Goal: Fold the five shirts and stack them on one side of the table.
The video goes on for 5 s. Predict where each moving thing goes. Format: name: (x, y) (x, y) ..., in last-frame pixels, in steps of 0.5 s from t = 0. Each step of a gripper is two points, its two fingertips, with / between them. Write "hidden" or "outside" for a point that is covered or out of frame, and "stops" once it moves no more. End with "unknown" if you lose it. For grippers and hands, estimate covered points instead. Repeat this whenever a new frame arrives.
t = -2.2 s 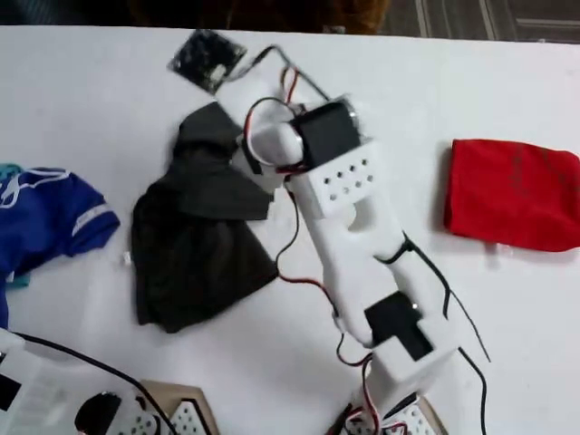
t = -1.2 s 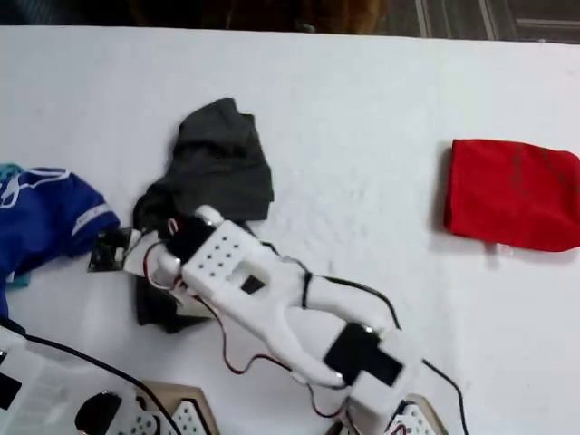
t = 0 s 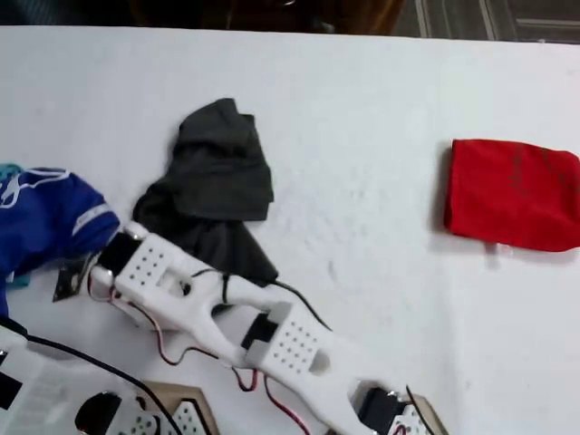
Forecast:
black printed shirt: (201, 222) (203, 215) (227, 205) (293, 228) (324, 240) (333, 244) (336, 246) (336, 246) (324, 250) (289, 257) (275, 256)
left gripper: (27, 334)/(3, 335) (25, 334)/(3, 335) (34, 326)/(9, 331) (66, 267)/(32, 273) (74, 247)/(37, 254) (52, 269)/(18, 277) (42, 290)/(10, 298) (46, 304)/(14, 311) (43, 307)/(12, 314) (38, 313)/(9, 318) (38, 313)/(9, 318)
right gripper: (152, 321)/(151, 312) (173, 237)/(170, 230) (298, 145)/(294, 137) (407, 190)/(406, 181) (453, 206)/(453, 191) (391, 193)/(390, 170) (338, 178)/(336, 158) (323, 167)/(320, 156) (226, 160)/(222, 152) (155, 236)/(151, 227) (188, 222)/(181, 201)

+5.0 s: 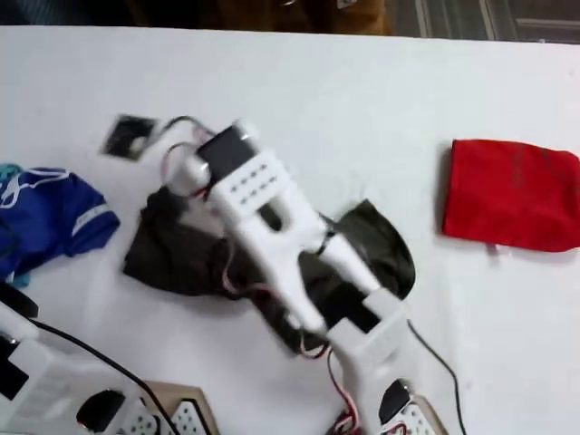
right gripper: (188, 222)/(181, 201) (189, 241)/(182, 220) (190, 261)/(183, 239) (185, 267)/(178, 244) (159, 297)/(154, 273) (149, 328)/(145, 304) (189, 245)/(182, 223) (193, 239)/(186, 218) (173, 247)/(168, 227) (175, 254)/(169, 233) (169, 261)/(165, 250)

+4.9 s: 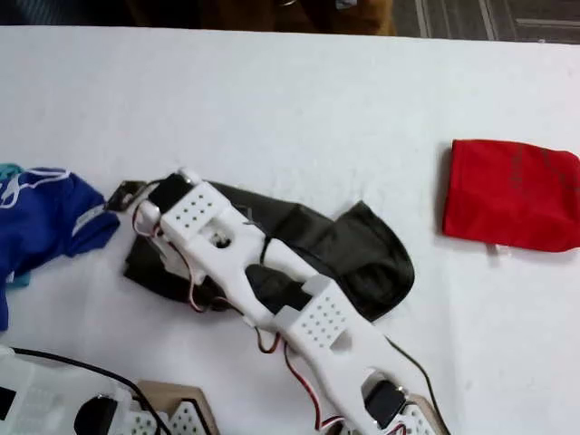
black printed shirt: (275, 256) (275, 255) (271, 253) (258, 275) (256, 281) stops
left gripper: outside outside outside (24, 315)/(2, 322) (63, 249)/(28, 257) (111, 224)/(69, 235) (155, 219)/(109, 224) (221, 226)/(177, 226) (249, 242)/(212, 237) (260, 252)/(230, 246) (240, 237)/(222, 234)
right gripper: (168, 266)/(164, 255) (175, 240)/(171, 233) (198, 213)/(194, 205) (200, 239)/(196, 219) (213, 239)/(208, 216) (235, 275)/(226, 251) (289, 295)/(281, 269) (346, 283)/(342, 257) (358, 278)/(356, 253) (360, 277)/(359, 251) (362, 274)/(361, 249)

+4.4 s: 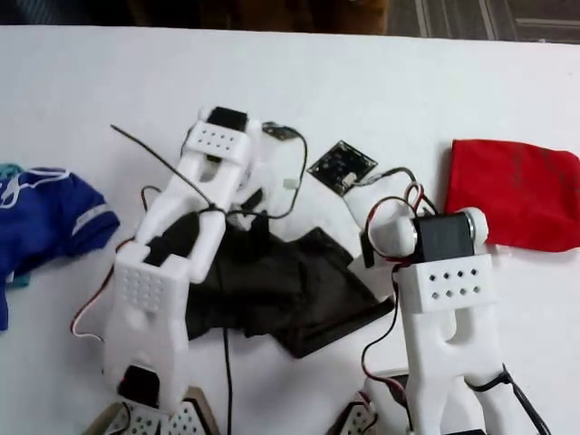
left gripper: (264, 256)/(231, 248) (244, 240)/(223, 236) (224, 225)/(216, 224) (212, 233)/(187, 233) (200, 241)/(158, 243) (185, 266)/(144, 268) (178, 291)/(142, 292) (181, 292)/(155, 291) (167, 280)/(154, 279) (156, 251)/(145, 254) (172, 266)/(141, 266)
right gripper: (360, 277)/(358, 252) (362, 275)/(361, 249) (364, 272)/(363, 247) (349, 238)/(347, 212) (333, 204)/(330, 177) (332, 203)/(328, 176) (334, 209)/(328, 182) stops

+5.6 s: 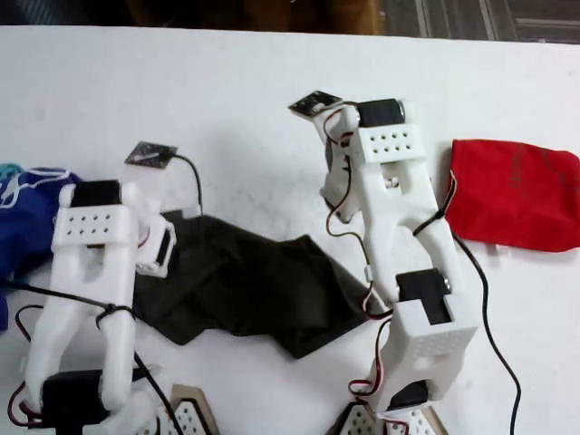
black printed shirt: (245, 282) (245, 282) (245, 282) (245, 282) (243, 282) (240, 281) (232, 278) (228, 275) stops
left gripper: (183, 281)/(147, 279) (166, 292)/(132, 293) (166, 293)/(136, 294) (143, 289)/(135, 290) (130, 275)/(121, 276) (115, 265)/(107, 266) (87, 250)/(79, 253) (72, 232)/(64, 235) (60, 218)/(52, 220) stops
right gripper: (334, 209)/(328, 182) (334, 209)/(328, 182) (334, 209)/(328, 182) (334, 209)/(328, 182) (334, 209)/(328, 182) (275, 221)/(268, 195) (272, 239)/(263, 217) (281, 224)/(274, 202) (288, 215)/(282, 195) (283, 229)/(278, 214) (278, 243)/(274, 233)

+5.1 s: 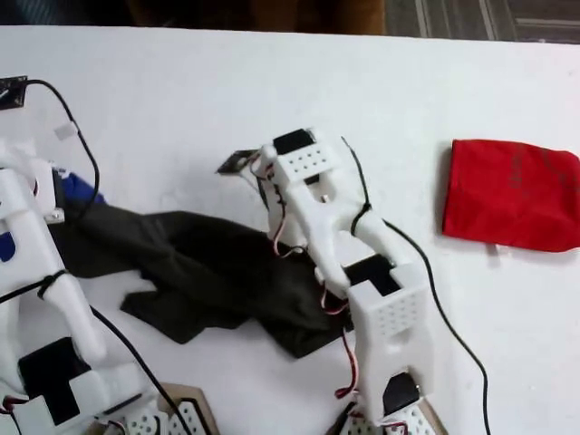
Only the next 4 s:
black printed shirt: (225, 275) (228, 239) (227, 245) (227, 242) (233, 229) (230, 232) (230, 232) (232, 229) (239, 212)
left gripper: (62, 220)/(53, 223) (60, 208)/(52, 210) (60, 208)/(52, 210) (60, 208)/(52, 210) (60, 208)/(52, 210) (60, 208)/(52, 210) (60, 208)/(52, 210) (60, 208)/(52, 210) (51, 194)/(43, 197)
right gripper: (277, 246)/(273, 237) (310, 182)/(306, 175) (311, 205)/(307, 197) (308, 196)/(304, 188) (324, 175)/(321, 165) (312, 185)/(309, 167) (302, 183)/(299, 170) (306, 167)/(303, 158) (330, 120)/(328, 110)

